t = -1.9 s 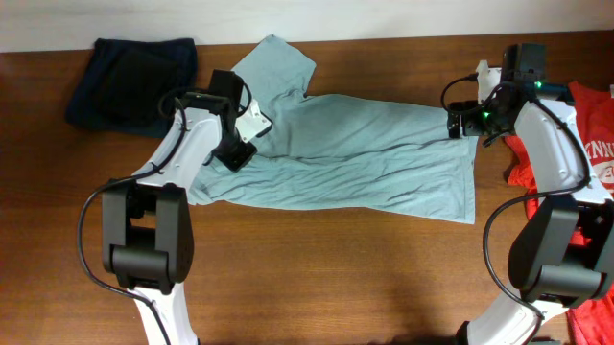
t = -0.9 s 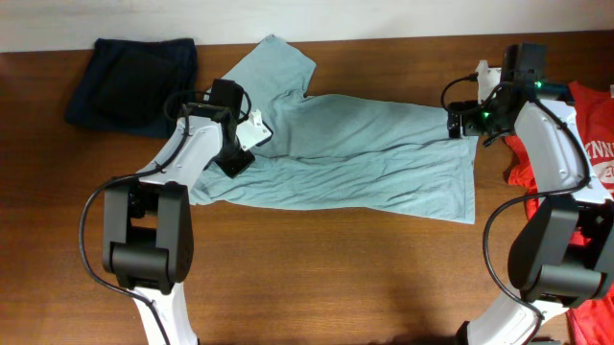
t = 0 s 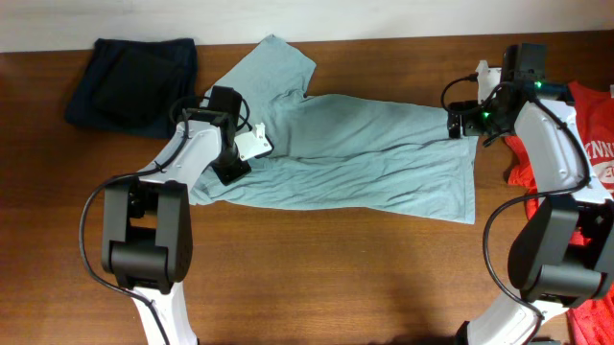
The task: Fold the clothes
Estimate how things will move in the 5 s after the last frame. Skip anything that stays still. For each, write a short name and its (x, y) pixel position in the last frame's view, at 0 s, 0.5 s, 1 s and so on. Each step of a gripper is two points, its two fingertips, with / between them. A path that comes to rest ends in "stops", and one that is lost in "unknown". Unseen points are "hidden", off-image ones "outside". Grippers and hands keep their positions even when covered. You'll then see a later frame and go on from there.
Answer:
robot's left gripper: (229, 165)/(236, 177) (233, 166)/(233, 167) (235, 148)/(235, 148) (236, 131)/(237, 132) (233, 118)/(238, 122) (216, 112)/(222, 115) (207, 135)/(231, 141) (215, 137)/(237, 143) (223, 145)/(239, 149) (232, 142)/(232, 142) (236, 114)/(236, 114)

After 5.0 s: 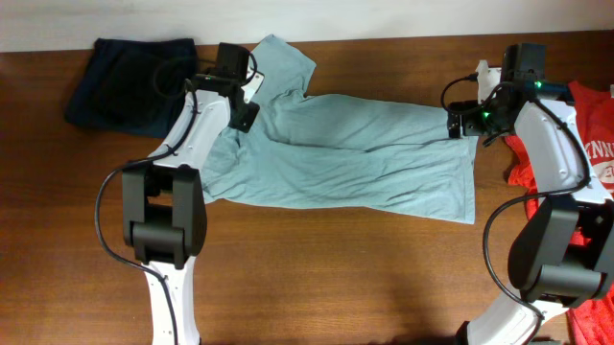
robot's left gripper: (236, 114)/(236, 114) (236, 109)/(256, 121) (202, 86)/(237, 91) (165, 126)/(199, 121) (197, 84)/(227, 82) (236, 29)/(266, 33) (240, 71)/(262, 73) (235, 86)/(256, 88) (230, 107)/(250, 109) (222, 100)/(247, 102) (220, 51)/(250, 54)

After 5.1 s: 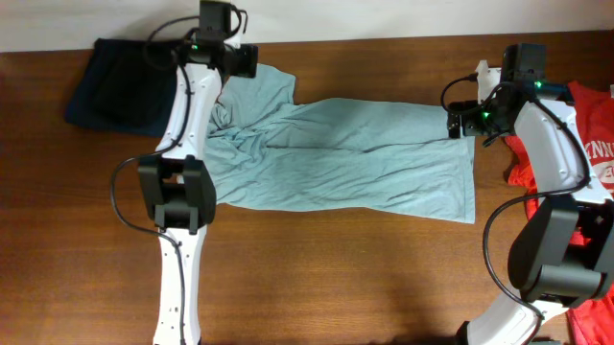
robot's left gripper: (223, 58)/(252, 61) (231, 76)/(256, 79) (242, 81)/(246, 81) (241, 79)/(242, 79) (241, 78)/(242, 78) (241, 79)/(242, 79) (241, 80)/(242, 80) (241, 80)/(242, 80) (240, 80)/(242, 80) (237, 63)/(237, 63) (227, 73)/(227, 73)
robot's right gripper: (449, 125)/(492, 123) (449, 125)/(492, 123) (449, 125)/(492, 123) (449, 125)/(492, 123) (449, 114)/(492, 112) (446, 94)/(487, 92) (442, 111)/(481, 109) (448, 110)/(486, 111) (462, 111)/(462, 111) (462, 112)/(463, 112) (465, 105)/(465, 105)

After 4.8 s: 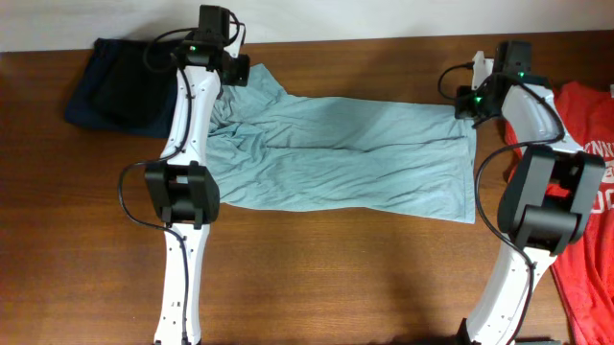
light blue t-shirt: (327, 151) (326, 155) (325, 163) (323, 172) (323, 177) stops
robot's left gripper: (235, 73)/(235, 73) (214, 73)/(214, 73) (211, 106)/(211, 106) (203, 116)/(203, 116) (204, 172)/(204, 172) (188, 175)/(188, 175) (191, 175)/(191, 175) (191, 176)/(191, 176) (183, 178)/(196, 176) (204, 122)/(207, 121) (245, 151)/(247, 151)
robot's right gripper: (461, 108)/(462, 108) (464, 117)/(464, 117) (460, 142)/(461, 142) (474, 150)/(474, 150) (471, 164)/(472, 164) (472, 187)/(472, 187) (473, 188)/(473, 188) (471, 194)/(472, 194) (457, 194)/(489, 200) (469, 155)/(469, 155) (391, 168)/(391, 168)

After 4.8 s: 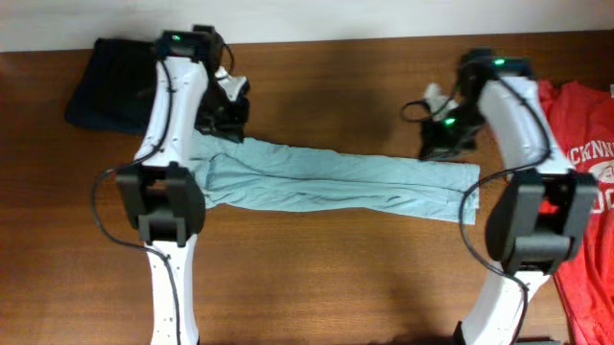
robot's left gripper: (239, 140)/(241, 140) (246, 155)/(248, 154) (247, 154)/(248, 154) (247, 154)/(248, 154) (247, 154)/(248, 154) (244, 154)/(246, 154) stops
robot's right gripper: (421, 158)/(422, 158) (365, 175)/(365, 175) (354, 178)/(354, 178) (352, 176)/(353, 176) (360, 198)/(360, 198) (361, 199)/(361, 199) (354, 181)/(355, 181) (354, 189)/(354, 189) (352, 202)/(352, 201) (352, 209)/(352, 209) (356, 218)/(357, 218)

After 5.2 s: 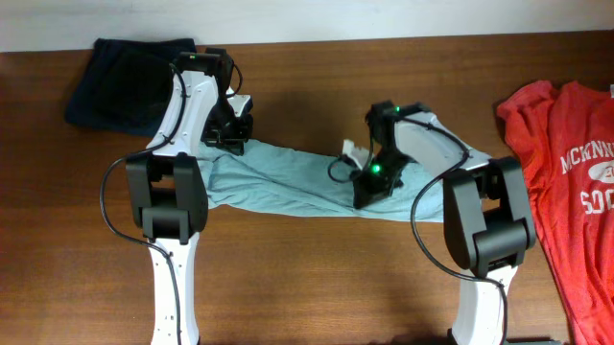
robot's left gripper: (240, 153)/(242, 153) (257, 153)/(257, 153) (269, 170)/(269, 170) (268, 169)/(268, 169) (268, 189)/(268, 189) (265, 196)/(265, 196) (265, 198)/(265, 198) (249, 147)/(252, 147) (223, 155)/(225, 155) (216, 143)/(224, 142) (216, 142)/(224, 141)
robot's right gripper: (357, 207)/(357, 207) (402, 175)/(403, 175) (405, 176)/(406, 176) (405, 173)/(406, 172) (405, 172)/(406, 172) (405, 172)/(406, 172) (404, 172)/(407, 172) (403, 169)/(407, 168) (425, 160)/(436, 161) (460, 170)/(488, 175) (457, 181)/(485, 184)

